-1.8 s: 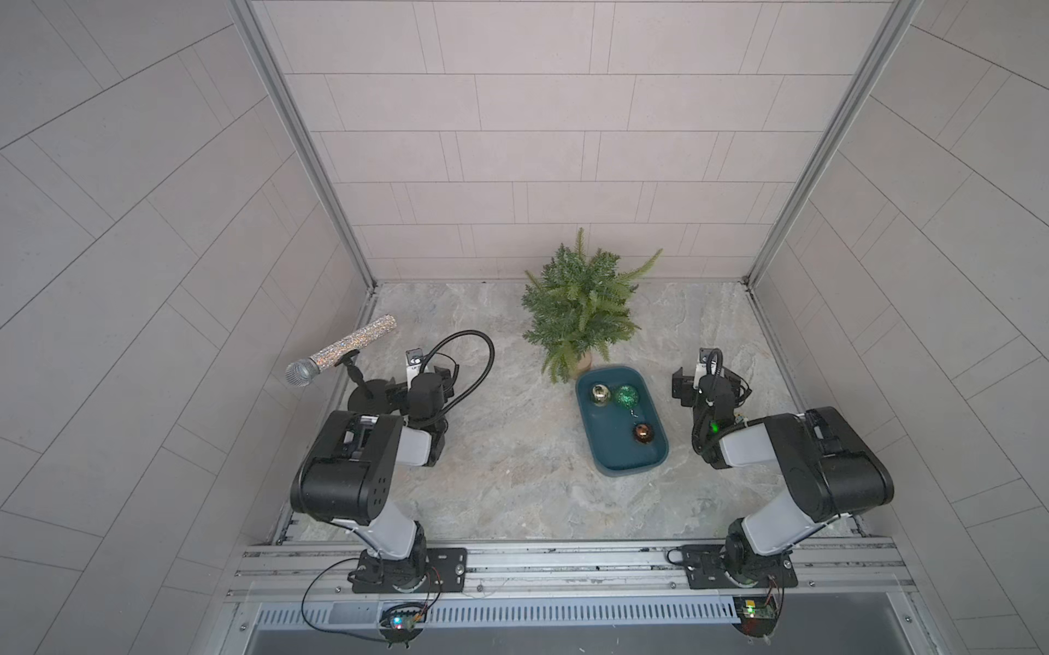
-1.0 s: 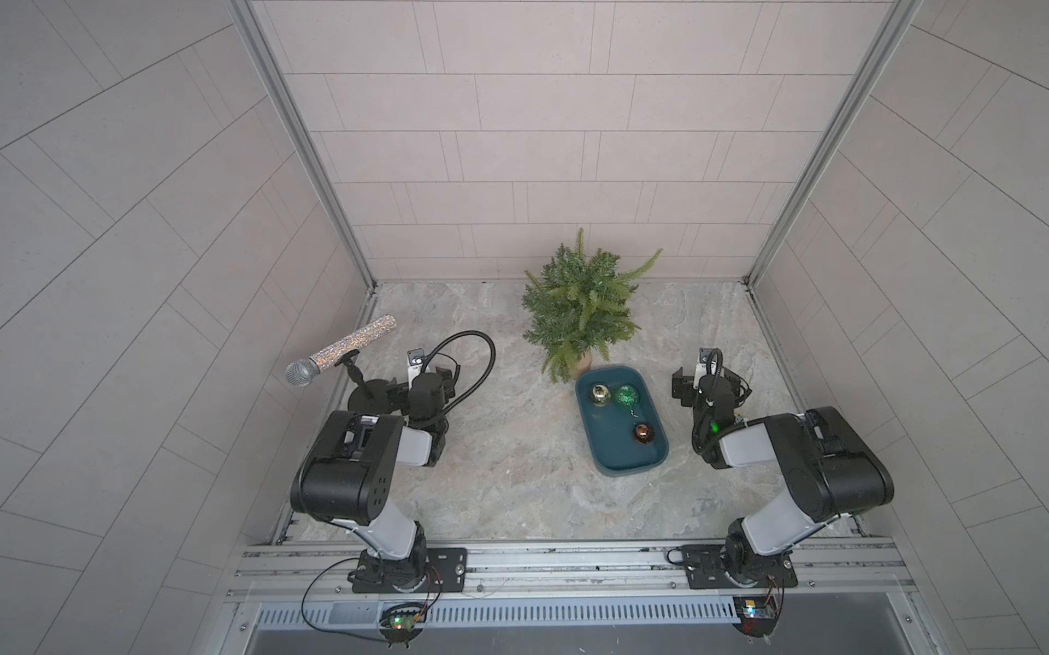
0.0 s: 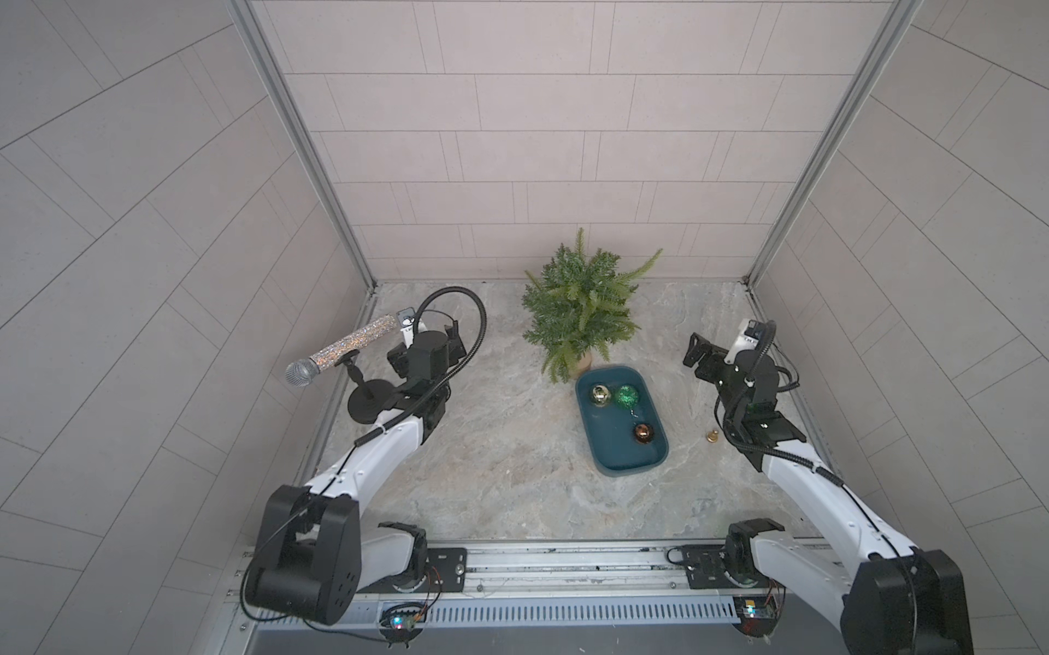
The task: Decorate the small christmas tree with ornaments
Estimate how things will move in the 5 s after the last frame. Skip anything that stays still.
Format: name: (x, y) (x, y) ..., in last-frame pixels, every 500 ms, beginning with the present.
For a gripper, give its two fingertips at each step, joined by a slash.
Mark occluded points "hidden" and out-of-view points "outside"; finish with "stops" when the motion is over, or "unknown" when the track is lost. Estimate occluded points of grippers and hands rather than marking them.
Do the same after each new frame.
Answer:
green glitter ball ornament: (626, 396) (626, 396) hidden hidden hidden hidden hidden hidden (637, 386) (631, 376) (629, 373)
left gripper: (452, 323)/(457, 326) (483, 368)/(488, 375) (485, 386)/(490, 392) (487, 403)/(491, 409) (487, 408)/(492, 415) (487, 410)/(491, 417) (488, 410)/(491, 417) (493, 404)/(496, 411) (516, 392)/(518, 399) (563, 389)/(564, 395) (599, 384)/(599, 394)
right gripper: (688, 339)/(695, 332) (643, 382)/(647, 373) (628, 389)/(634, 379) (613, 396)/(621, 384) (610, 399)/(618, 386) (610, 399)/(619, 387) (616, 399)/(625, 390) (624, 401)/(633, 391) (624, 394)/(635, 384) (618, 384)/(628, 374) (616, 382)/(624, 372)

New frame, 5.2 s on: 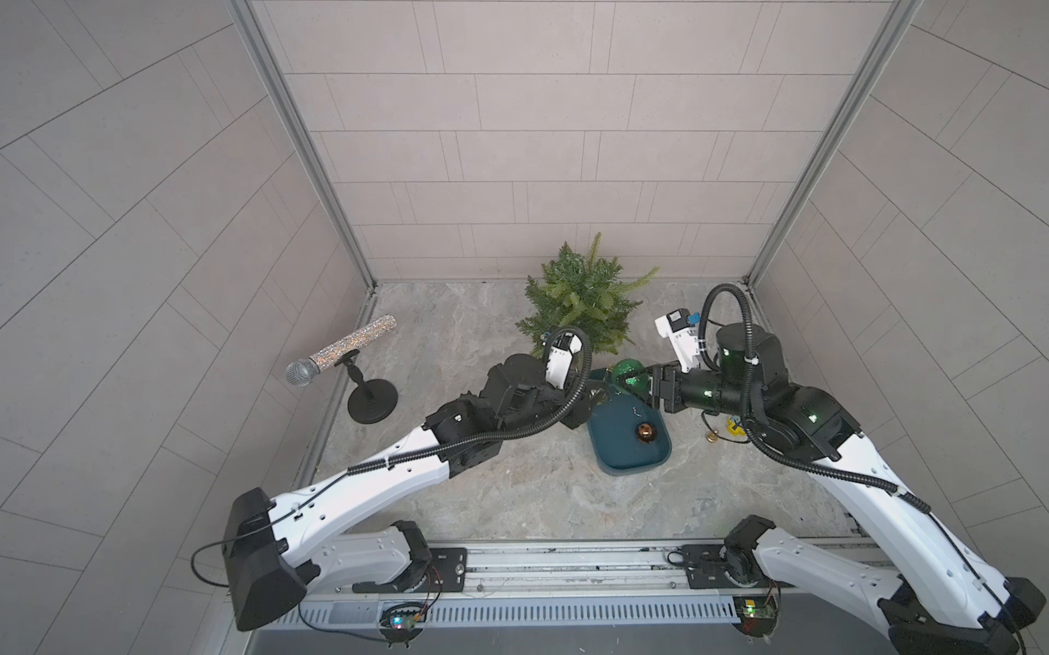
green glitter ball ornament: (629, 373) (631, 373) (636, 367) (636, 347) (634, 344) (635, 345) (636, 347) (636, 346) (640, 335) (639, 322) (639, 313)
left gripper: (610, 382)/(610, 393) (604, 375)/(604, 385) (600, 364)/(600, 374) (611, 353)/(611, 360) (616, 352)/(616, 359) (611, 346)/(611, 352) (606, 339)/(606, 343) (613, 337)/(613, 341) (613, 324)/(613, 328) (615, 309)/(615, 314) (613, 307)/(613, 312)
right gripper: (616, 382)/(624, 372) (619, 382)/(626, 372) (626, 375)/(631, 364) (626, 355)/(633, 345) (626, 351)/(633, 341) (628, 353)/(633, 342) (629, 355)/(634, 344) (629, 354)/(634, 344) (634, 341)/(640, 332) (631, 330)/(639, 319) (630, 320)/(638, 308)

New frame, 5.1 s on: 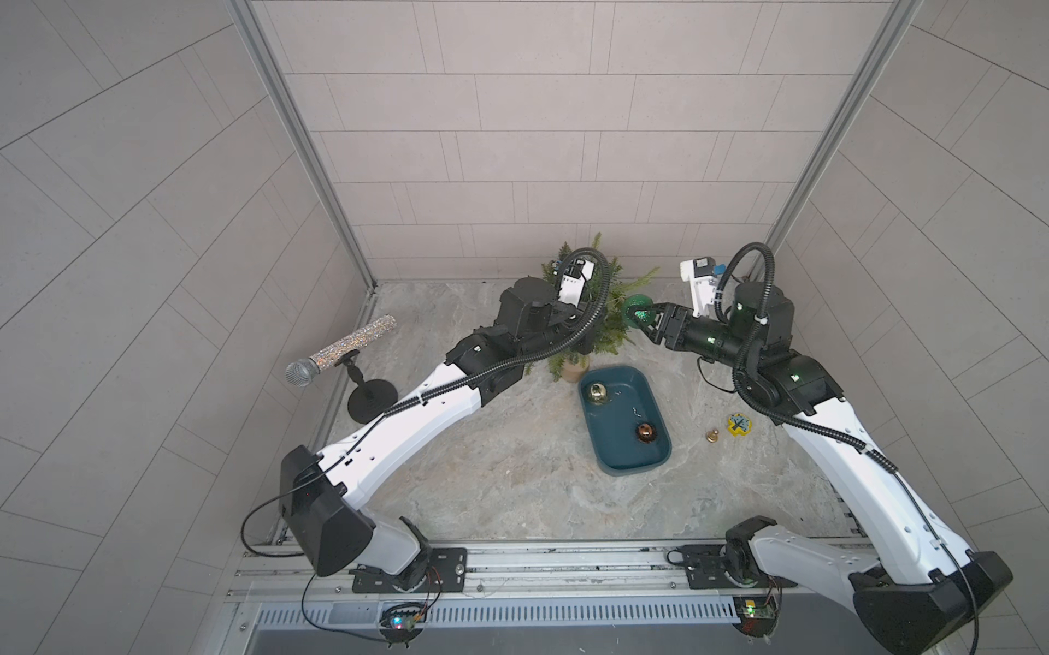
green glitter ball ornament: (639, 311) (641, 319) (639, 322) (635, 329) (628, 341) (621, 353) (615, 362) stops
left gripper: (613, 306)/(613, 311) (614, 308)/(614, 313) (617, 309)/(617, 315) (613, 306)/(614, 316) (603, 312)/(605, 324) (591, 327)/(594, 337) (577, 346)/(580, 355) (554, 383)/(557, 392) (536, 413)/(537, 423) stops
right gripper: (629, 318)/(638, 306) (632, 325)/(639, 316) (630, 328)/(638, 318) (626, 332)/(633, 323) (631, 349)/(635, 340) (642, 372)/(644, 364) (646, 391)/(647, 384) (624, 400)/(628, 389) (604, 405)/(611, 392) (592, 400)/(598, 386) (591, 399)/(598, 384)

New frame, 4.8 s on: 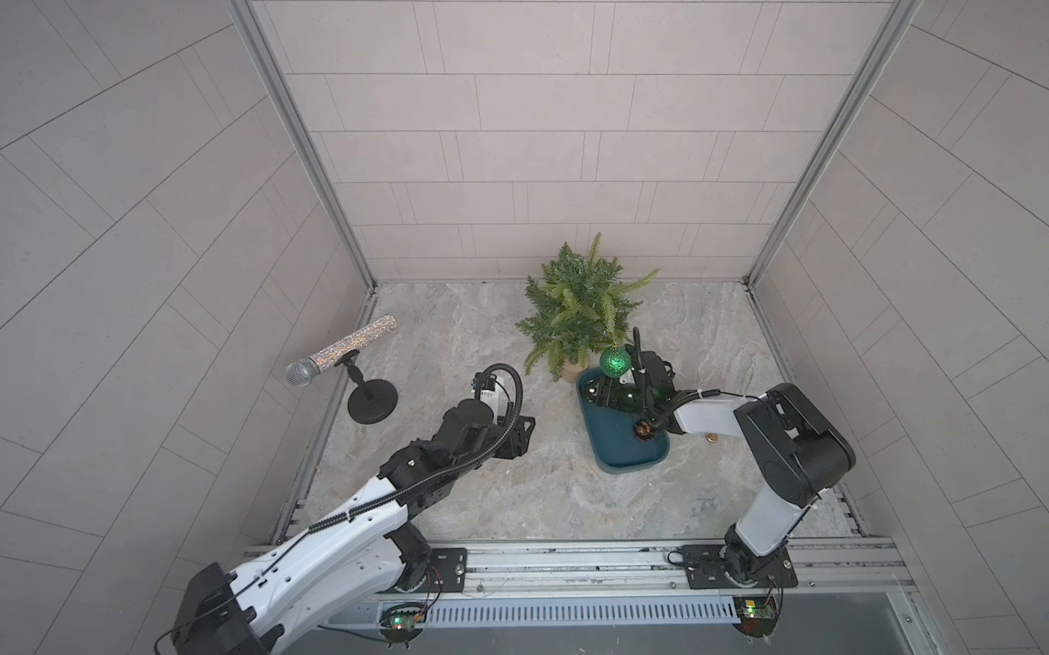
gold ball ornament: (593, 390) (605, 393) (613, 404) (617, 395) (626, 388) hidden hidden hidden hidden hidden (654, 368)
copper ball ornament: (644, 429) (641, 429) (639, 452) (618, 448) stops
left gripper: (534, 416)/(534, 426) (534, 416)/(534, 426) (538, 413)/(538, 422) (536, 413)/(538, 422) (536, 413)/(538, 422) (536, 413)/(538, 423) (536, 414)/(538, 424) (536, 414)/(538, 424) (536, 414)/(538, 424) (545, 402)/(547, 411) (556, 390)/(557, 398)
right gripper: (587, 398)/(593, 383) (598, 400)/(605, 385) (605, 411)/(611, 396) (608, 413)/(614, 399) (613, 412)/(618, 397) (612, 395)/(620, 382) (605, 395)/(615, 382) (603, 392)/(613, 382) (612, 396)/(622, 386) (625, 383)/(634, 374) (638, 368)/(646, 360)

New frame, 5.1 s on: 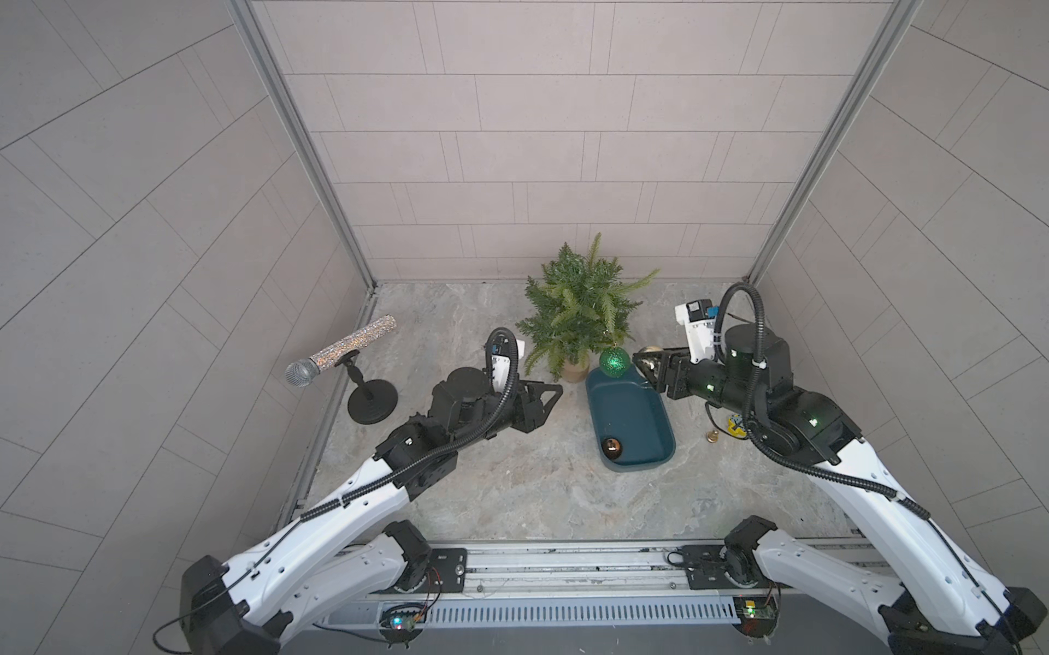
gold ball ornament: (651, 362) (616, 332) (600, 318) (594, 315) (588, 312) (579, 297) (576, 283) (574, 283) (575, 276) stops
left gripper: (561, 385)/(562, 391) (580, 364)/(582, 372) (592, 360)/(592, 367) (588, 348)/(588, 354) (584, 336)/(584, 341) (570, 324)/(570, 329) (568, 314)/(568, 319) (566, 308)/(566, 313) (564, 299)/(564, 304) (562, 291)/(562, 296) (562, 290)/(562, 295)
right gripper: (633, 362)/(643, 352) (600, 336)/(606, 324) (584, 321)/(590, 308) (578, 317)/(584, 304) (572, 314)/(578, 300) (563, 296)/(569, 285) (560, 282)/(566, 270) (557, 282)/(564, 270) (559, 276)/(565, 264) stops

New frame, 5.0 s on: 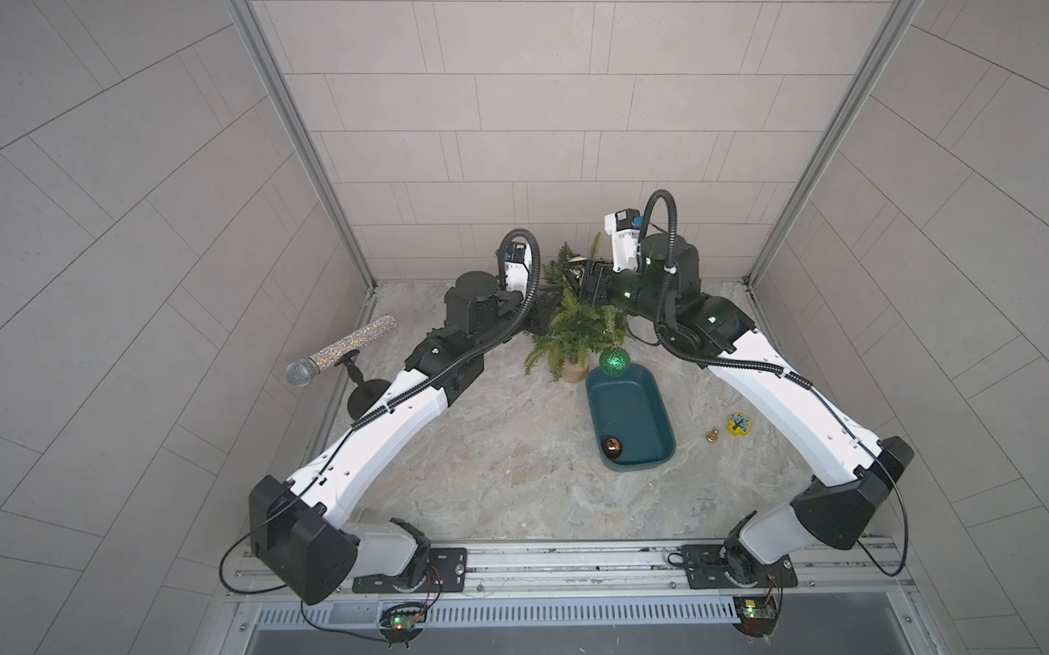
gold ball ornament: (580, 275) (590, 280) (590, 285) (578, 313) (572, 328) stops
left gripper: (562, 290)/(562, 295) (566, 290)/(566, 295) (569, 290)/(569, 296) (566, 290)/(568, 298) (557, 306)/(560, 314) (544, 334)/(547, 341) (528, 378)/(532, 384) (524, 411)/(528, 418) stops
right gripper: (564, 275)/(572, 264) (575, 280)/(582, 267) (575, 287)/(580, 272) (575, 304)/(581, 288) (597, 335)/(602, 320) (634, 375)/(637, 363) (649, 416)/(652, 407) (629, 439)/(633, 428) (609, 445)/(616, 433) stops

